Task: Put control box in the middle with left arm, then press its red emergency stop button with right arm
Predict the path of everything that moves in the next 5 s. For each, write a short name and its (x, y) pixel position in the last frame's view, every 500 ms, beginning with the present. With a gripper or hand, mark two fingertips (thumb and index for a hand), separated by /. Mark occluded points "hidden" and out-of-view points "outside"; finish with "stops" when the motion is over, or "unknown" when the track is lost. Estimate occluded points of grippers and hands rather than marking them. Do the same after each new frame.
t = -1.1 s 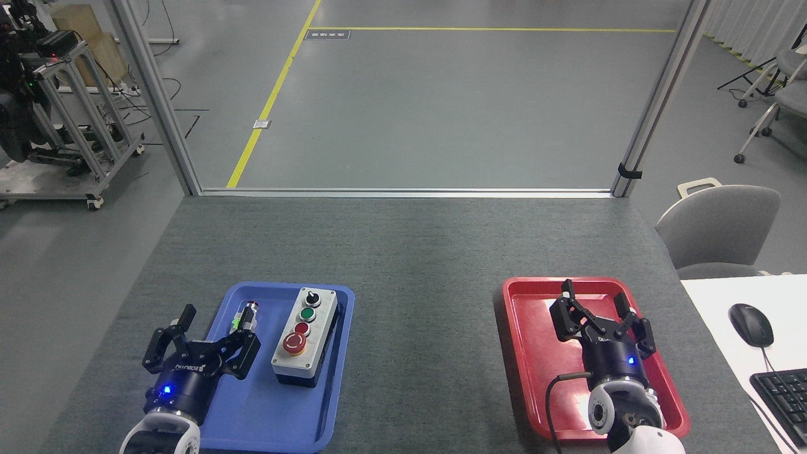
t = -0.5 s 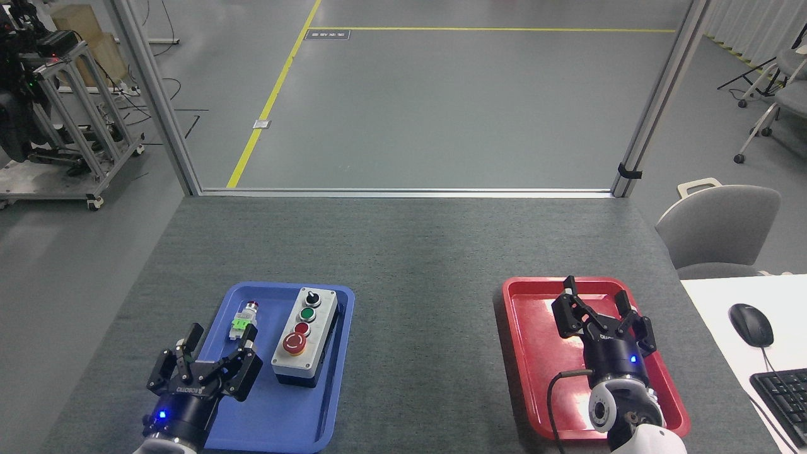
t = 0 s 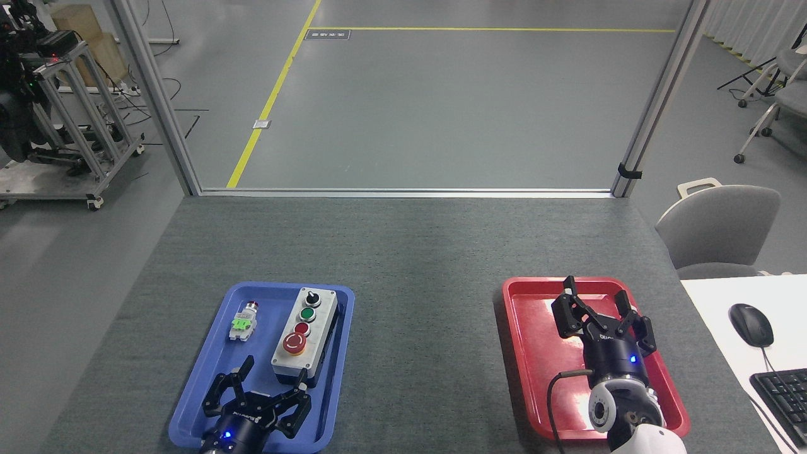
grey control box with buttons: (305, 335) (305, 328) (309, 326) (311, 325) (308, 322) (302, 309) (307, 288) (364, 272) (426, 319) (441, 350) (452, 353)
left robot hand: (304, 372)/(250, 358) (305, 367)/(251, 352) (317, 360)/(268, 346) (329, 355)/(282, 341) (328, 339)/(279, 332) (319, 322)/(270, 317) (320, 288)/(269, 288) (373, 273)/(327, 267) (439, 329)/(392, 312) (448, 391)/(399, 359) (459, 395)/(411, 358)
robot's left gripper: (253, 357)/(302, 368) (253, 350)/(300, 359) (269, 345)/(315, 355) (285, 341)/(329, 350) (286, 328)/(323, 333) (300, 316)/(300, 316) (293, 270)/(293, 270) (347, 256)/(347, 256) (422, 309)/(422, 309) (435, 362)/(435, 362) (441, 358)/(445, 361)

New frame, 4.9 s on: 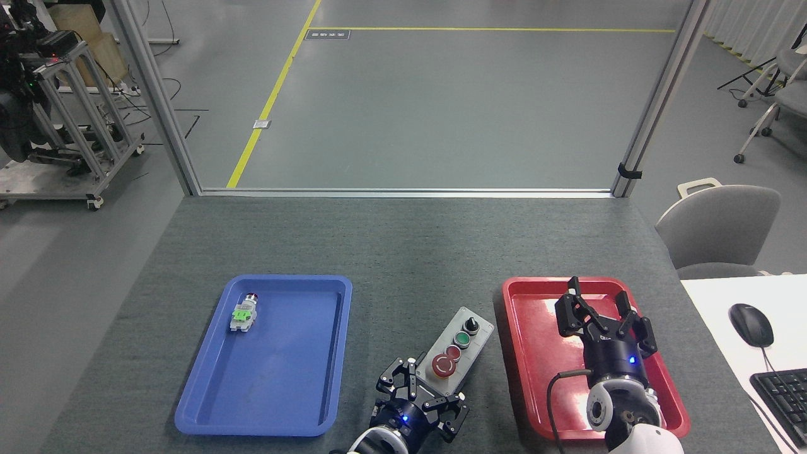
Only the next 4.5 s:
grey control box with buttons: (455, 354) (440, 348) stops
left robot hand: (460, 396)/(412, 361) (454, 388)/(406, 344) (349, 372)/(298, 346) (273, 306)/(220, 299) (243, 277)/(190, 280) (243, 277)/(191, 281) (250, 297)/(198, 301) (262, 329)/(209, 334) stops
right robot hand: (575, 279)/(623, 294) (562, 299)/(578, 276) (500, 296)/(515, 270) (440, 326)/(455, 304) (418, 348)/(431, 321) (418, 354)/(432, 327) (467, 328)/(493, 316) (548, 291)/(598, 305) (547, 303)/(605, 316) (533, 304)/(591, 314)
robot's left gripper: (445, 363)/(445, 363) (410, 341)/(453, 367) (304, 346)/(351, 369) (217, 294)/(267, 297) (188, 279)/(236, 274) (192, 280)/(240, 275) (199, 299)/(247, 295) (209, 337)/(255, 331) stops
robot's right gripper: (617, 291)/(572, 279) (583, 278)/(583, 278) (512, 271)/(512, 271) (449, 306)/(449, 306) (425, 324)/(425, 324) (427, 335)/(427, 335) (514, 307)/(467, 304) (607, 308)/(556, 294) (605, 313)/(553, 302) (580, 313)/(527, 306)

